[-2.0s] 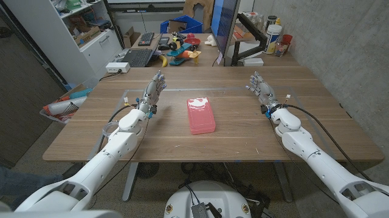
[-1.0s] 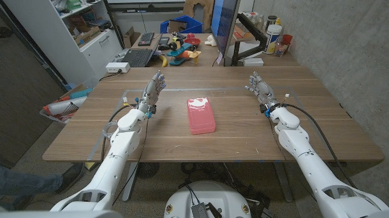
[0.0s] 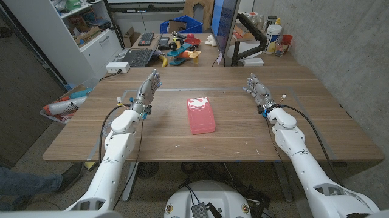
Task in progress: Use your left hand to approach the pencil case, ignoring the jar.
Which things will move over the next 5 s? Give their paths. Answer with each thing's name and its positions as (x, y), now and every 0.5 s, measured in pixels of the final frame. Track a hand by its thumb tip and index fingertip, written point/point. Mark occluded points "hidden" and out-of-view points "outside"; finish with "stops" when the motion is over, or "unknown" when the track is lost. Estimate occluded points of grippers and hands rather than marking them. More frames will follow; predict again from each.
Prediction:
left robot hand: (159, 74)/(155, 70) (159, 72)/(157, 68) (160, 71)/(159, 67) (162, 69)/(161, 67) (164, 69)/(163, 66) (166, 68)/(164, 66) (168, 67)/(166, 65) (173, 67)/(170, 64) (176, 67)/(173, 64) (178, 69)/(176, 65) (181, 71)/(178, 67)

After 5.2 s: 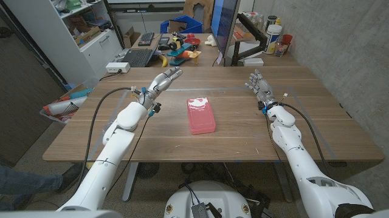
left robot hand: (182, 71)/(179, 67) (186, 73)/(183, 69) (189, 75)/(185, 69) (192, 76)/(188, 70) (195, 78)/(191, 72) (199, 81)/(194, 74) (201, 85)/(196, 77) (204, 88)/(199, 79) (206, 92)/(201, 82) (207, 95)/(203, 85) (208, 99)/(203, 87)

